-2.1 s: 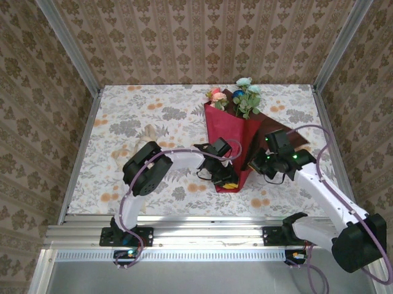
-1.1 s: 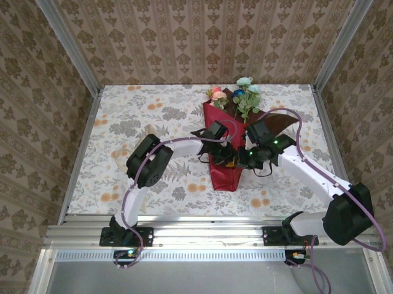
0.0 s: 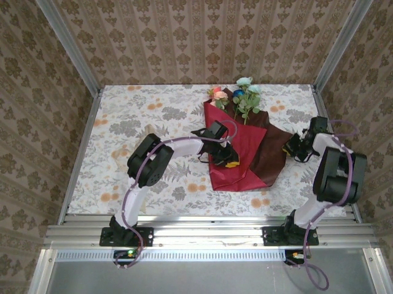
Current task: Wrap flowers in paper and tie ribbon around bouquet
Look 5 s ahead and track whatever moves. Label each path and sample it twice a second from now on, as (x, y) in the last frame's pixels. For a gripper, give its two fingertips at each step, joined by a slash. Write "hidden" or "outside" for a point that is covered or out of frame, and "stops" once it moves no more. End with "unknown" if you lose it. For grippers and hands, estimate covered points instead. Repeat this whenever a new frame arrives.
red wrapping paper: (243, 145) (229, 141) (223, 137) (225, 138) (222, 140) (220, 140) (214, 140) (213, 140) stops
artificial flower bunch: (235, 113) (227, 110) (226, 111) (223, 110) (224, 110) (224, 110) (222, 110) (220, 110) stops
robot's left gripper: (236, 164)/(238, 163) (236, 163)/(239, 161) (214, 161)/(217, 158) (221, 163)/(223, 161) (212, 161)/(213, 160) (204, 169)/(204, 169) (210, 168)/(210, 167) (209, 168)/(209, 168) (187, 183)/(190, 176) (205, 162)/(207, 158) (204, 178)/(205, 177)
robot's right gripper: (284, 149)/(284, 149) (241, 121)/(241, 121) (230, 119)/(230, 119) (213, 124)/(213, 124) (205, 131)/(206, 131) (198, 133)/(199, 133) (190, 139)/(191, 139) (186, 143)/(186, 143) (186, 146)/(186, 146) stops

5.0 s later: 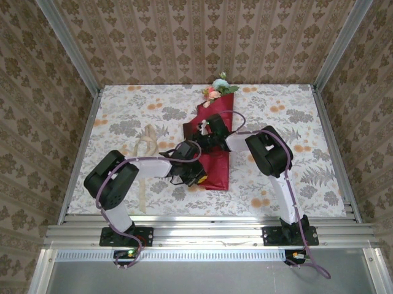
red wrapping paper: (211, 140) (209, 138) (209, 138) (208, 138) (206, 138) (205, 138) (204, 138) (204, 137) stops
robot's left gripper: (204, 179)/(205, 177) (204, 179)/(205, 178) (204, 179)/(205, 178) (204, 178)/(204, 178) (203, 178)/(204, 178) (202, 178)/(202, 177) (198, 176)/(198, 176) stops
robot's right gripper: (184, 145)/(186, 147) (200, 124)/(206, 130) (225, 180)/(232, 184) (223, 181)/(224, 181) (224, 166)/(224, 166) (220, 155)/(223, 157) (219, 147)/(224, 151) (219, 131)/(222, 134) (223, 120)/(223, 121) (226, 113)/(227, 115) (225, 105)/(228, 109)

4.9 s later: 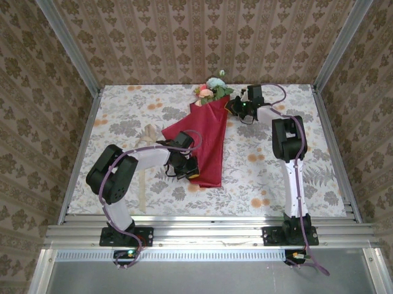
red wrapping paper: (201, 137) (200, 137) (200, 137) (204, 139) (206, 139) (207, 138) (213, 132) stops
artificial flower bunch: (212, 109) (211, 109) (211, 108) (217, 110) (219, 111) (220, 110) (227, 106) stops
cream ribbon: (141, 157) (141, 157) (141, 157) (141, 157) (141, 157) (141, 157) (141, 157) (141, 157) (154, 154) (165, 152) (176, 150)
robot's left gripper: (196, 175)/(196, 175) (196, 175)/(197, 175) (196, 175)/(197, 175) (195, 175)/(196, 175) (196, 176)/(197, 176) (196, 175)/(199, 174) (158, 168)/(169, 162) (140, 190)/(148, 186) (171, 158)/(171, 158) (214, 132)/(215, 132) (255, 134)/(261, 126)
robot's right gripper: (226, 106)/(227, 107) (224, 104)/(229, 110) (215, 147)/(218, 149) (217, 155)/(224, 161) (212, 171)/(219, 177) (215, 180)/(215, 180) (217, 174)/(222, 177) (217, 174)/(225, 178) (224, 172)/(235, 177) (229, 150)/(238, 154) (274, 159)/(283, 165)

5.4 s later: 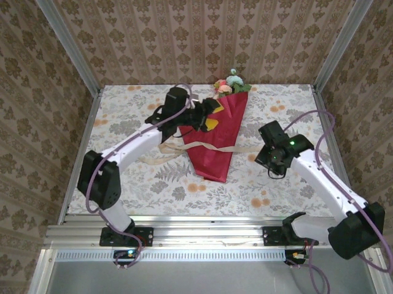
red wrapping paper: (212, 132) (212, 132) (212, 132) (212, 132) (212, 132) (212, 132) (212, 133) (215, 128) (218, 125) (216, 130) (213, 134)
artificial flower bunch: (227, 106) (227, 106) (227, 106) (227, 106) (227, 106) (227, 106) (225, 106) (230, 103) (236, 101) (236, 107) (236, 113)
cream ribbon: (185, 148) (185, 148) (185, 148) (192, 154) (200, 169) (201, 172) (200, 172) stops
robot's left gripper: (218, 122)/(223, 109) (177, 150)/(178, 143) (170, 162)/(171, 155) (169, 162)/(169, 160) (162, 151)/(164, 145) (200, 152)/(203, 148) (203, 163)/(205, 159) (190, 157)/(196, 149) (186, 169)/(189, 162) (201, 153)/(202, 149) (169, 142)/(170, 132)
robot's right gripper: (262, 160)/(272, 167) (221, 150)/(229, 161) (219, 150)/(219, 150) (250, 138)/(250, 139) (280, 165)/(285, 171) (236, 148)/(245, 157) (212, 150)/(218, 156) (215, 153)/(215, 153) (221, 145)/(221, 145) (227, 150)/(227, 150) (216, 151)/(216, 151)

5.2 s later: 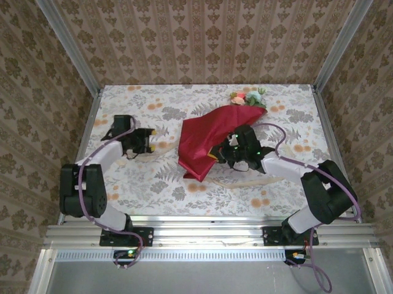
red wrapping paper: (212, 136) (208, 145) (209, 147) (209, 148) (208, 148) stops
artificial flower bunch: (236, 115) (228, 119) (226, 120) (225, 120) stops
cream ribbon: (198, 171) (198, 171) (195, 166) (208, 162) (209, 162) (205, 163) (205, 164) (204, 164) stops
robot's left gripper: (154, 145)/(155, 134) (136, 164)/(138, 152) (133, 153)/(133, 153) (180, 109)/(180, 109) (206, 133)/(208, 133) (197, 143)/(209, 144) (191, 171)/(195, 169) (158, 144)/(167, 136) (155, 150)/(164, 144) (161, 145)/(167, 140) (145, 129)/(146, 128)
robot's right gripper: (209, 154)/(209, 154) (207, 170)/(207, 170) (210, 173)/(210, 173) (210, 174)/(210, 174) (207, 171)/(211, 174) (211, 172)/(219, 176) (213, 161)/(222, 165) stops

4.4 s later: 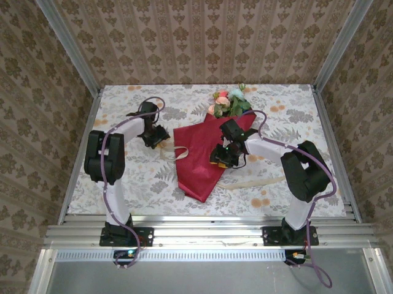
red wrapping paper: (207, 151) (207, 151) (207, 151) (207, 151) (207, 151) (207, 151) (207, 151) (207, 151) (208, 149) (209, 146) (211, 143)
cream ribbon: (204, 164) (201, 163) (204, 161) (213, 156) (214, 156) (214, 156) (214, 156) (214, 156) (215, 155) (218, 151) (220, 148)
robot's left gripper: (160, 145)/(167, 140) (148, 134)/(149, 134) (178, 107)/(179, 107) (224, 127)/(231, 118) (198, 131)/(199, 130) (196, 167)/(196, 166) (194, 169)/(195, 169) (193, 172)/(193, 172) stops
robot's right gripper: (212, 162)/(219, 164) (212, 162)/(219, 164) (211, 163)/(217, 165) (211, 162)/(217, 164) (210, 160)/(216, 162) (214, 141)/(223, 146) (229, 146)/(236, 152) (233, 183)/(238, 191) (227, 183)/(230, 192) (230, 167)/(230, 167) (243, 147)/(243, 147)

